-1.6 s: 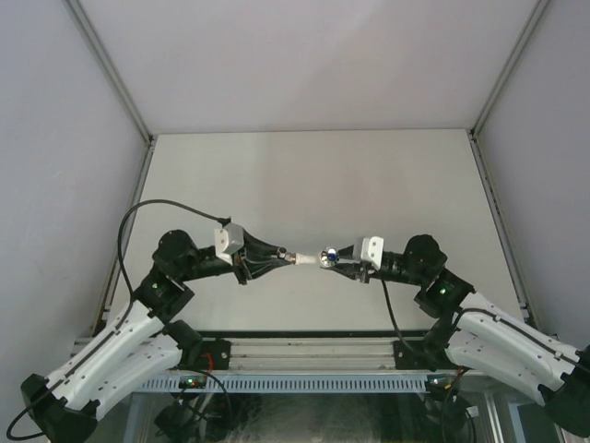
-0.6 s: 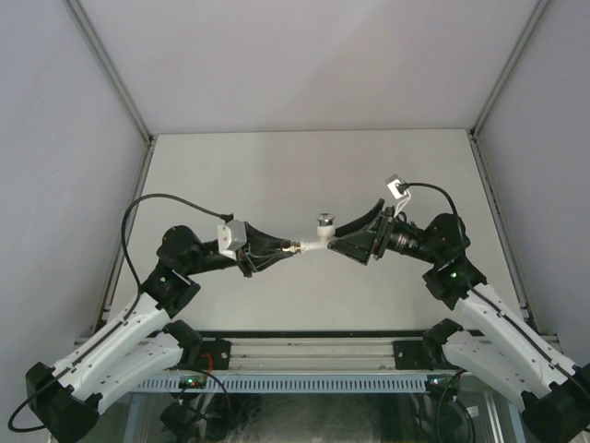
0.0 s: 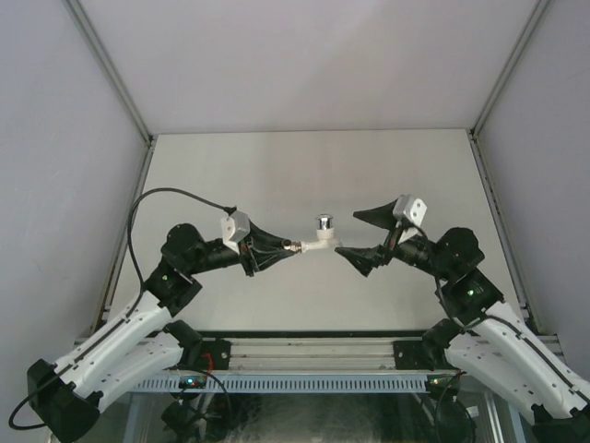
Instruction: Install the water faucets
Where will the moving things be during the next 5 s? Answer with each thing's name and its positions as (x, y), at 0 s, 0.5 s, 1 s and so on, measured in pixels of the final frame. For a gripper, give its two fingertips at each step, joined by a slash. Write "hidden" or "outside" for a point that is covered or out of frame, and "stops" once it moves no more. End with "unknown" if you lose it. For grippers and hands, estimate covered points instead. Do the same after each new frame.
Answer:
white faucet with chrome knob: (321, 237) (319, 236) (317, 236) (317, 242) (319, 251) (317, 253) (315, 255) stops
metal pipe fitting: (289, 246) (287, 245) (286, 244) (287, 247) (286, 254) (284, 256) (284, 256) (281, 258) (278, 257) stops
robot's left gripper: (291, 243)/(292, 250) (289, 244)/(291, 250) (290, 245)/(292, 250) (291, 247)/(292, 252) (289, 252)/(290, 259) (287, 254)/(288, 260) (287, 254)/(288, 261) (285, 256)/(286, 264) (283, 254)/(284, 261) stops
robot's right gripper: (336, 247)/(353, 214) (322, 264)/(327, 232) (318, 248)/(322, 230) (321, 250)/(322, 246) (331, 249)/(331, 247) (322, 275)/(325, 234) (313, 272)/(315, 238) (315, 264)/(317, 247) (313, 274)/(313, 265) (308, 267)/(308, 266) (319, 256)/(330, 237)

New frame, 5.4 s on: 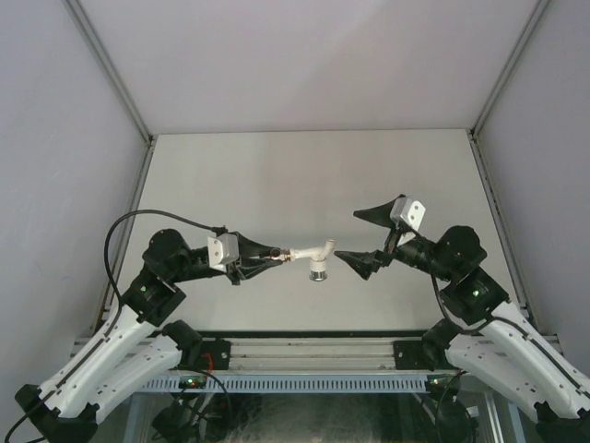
robot's right gripper: (336, 249)/(354, 212) (340, 264)/(349, 227) (328, 257)/(332, 231) (317, 261)/(316, 245) (318, 267)/(319, 255) (323, 267)/(325, 253) (321, 266)/(322, 261) (319, 254)/(320, 251) (318, 255)/(320, 245) (326, 261)/(334, 234) (318, 284)/(323, 245)

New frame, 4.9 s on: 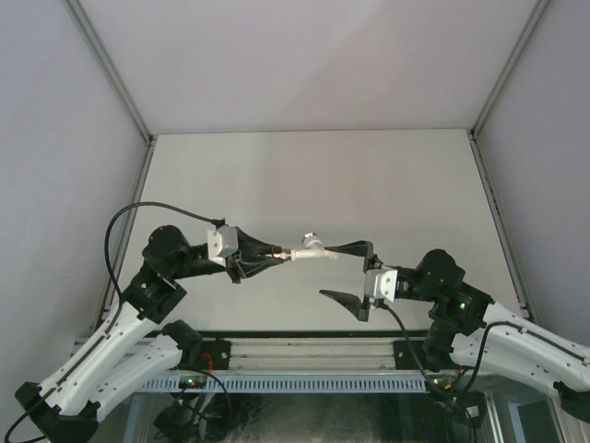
white faucet with chrome knob: (313, 249) (313, 250) (313, 255) (312, 261) (309, 265) (311, 262) (310, 261) (310, 260) (312, 259) stops
robot's right gripper: (319, 288)/(324, 248) (310, 268)/(316, 239) (309, 259)/(312, 245) (312, 268)/(313, 255) (306, 265)/(307, 264) (306, 256)/(306, 259) (321, 240)/(330, 234) (338, 258)/(355, 217) (331, 261)/(335, 235) (317, 257)/(320, 238) (317, 253)/(319, 245)

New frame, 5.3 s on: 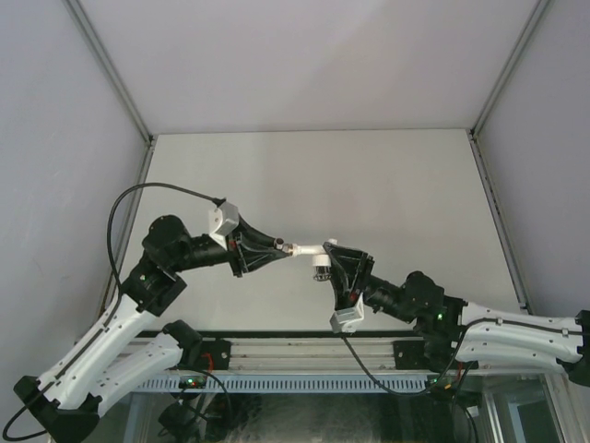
white faucet with chrome knob: (316, 257) (314, 252) (313, 247) (316, 251) (314, 247) (314, 247) (313, 247) (313, 247) (313, 245) (313, 245) (316, 248)
robot's left gripper: (284, 244)/(285, 251) (282, 248)/(283, 255) (282, 248)/(283, 256) (283, 249)/(284, 256) (284, 252)/(285, 260) (283, 254)/(283, 262) (280, 256)/(281, 264) (281, 252)/(281, 260) (283, 249)/(284, 256) (283, 249)/(284, 257) (286, 253)/(286, 261)
robot's right gripper: (319, 256)/(323, 247) (328, 253)/(329, 251) (322, 270)/(327, 246) (319, 262)/(328, 235) (320, 248)/(322, 239) (317, 246)/(320, 244) (339, 239)/(352, 219) (317, 280)/(325, 248) (311, 253)/(321, 234) (315, 253)/(318, 246) (312, 259)/(318, 239)

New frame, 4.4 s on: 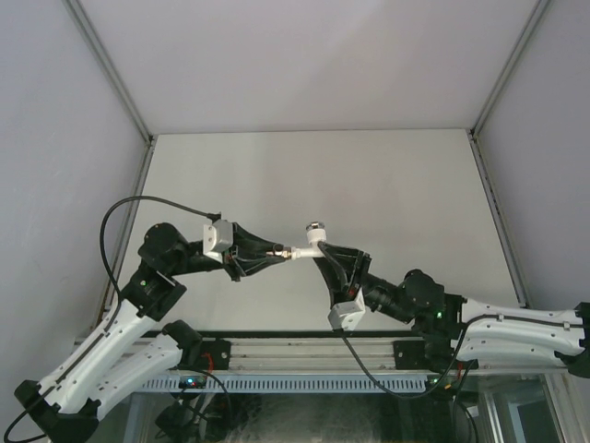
white faucet with chrome knob: (313, 245) (315, 248) (318, 251) (320, 254) (318, 253) (317, 250) (316, 246) (315, 243) (317, 247) (320, 251) (318, 252)

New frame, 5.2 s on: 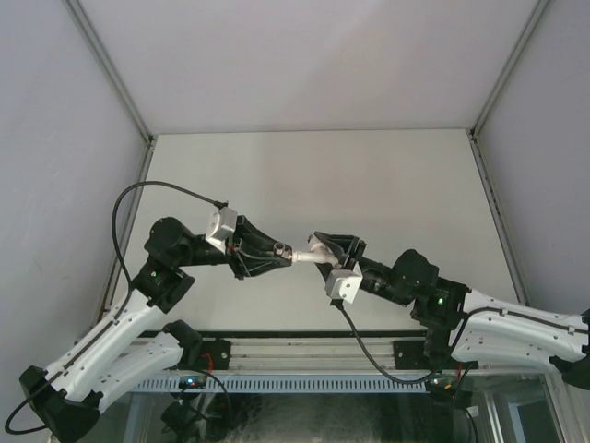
white faucet with chrome knob: (316, 253) (316, 257) (314, 260) (311, 257) (316, 251) (323, 248) (328, 247) (328, 246) (328, 253) (330, 257) (330, 264)
metal pipe fitting: (280, 251) (281, 254) (284, 263) (296, 284) (296, 268) (294, 261) (292, 257) (291, 256) (292, 260) stops
robot's left gripper: (291, 251)/(291, 261) (291, 254)/(291, 263) (290, 257)/(290, 268) (291, 251)/(292, 270) (288, 230)/(297, 258) (292, 233)/(294, 253) (297, 242)/(287, 264) (296, 258)/(292, 264) (293, 263)/(292, 265) (294, 263)/(291, 267) (293, 268)/(291, 272)
robot's right gripper: (309, 250)/(315, 234) (310, 257)/(315, 240) (312, 263)/(315, 245) (313, 261)/(317, 245) (316, 256)/(322, 241) (320, 253)/(327, 237) (323, 250)/(331, 233) (322, 247)/(330, 231) (323, 256)/(329, 239) (321, 262)/(328, 240) (316, 268)/(320, 249)

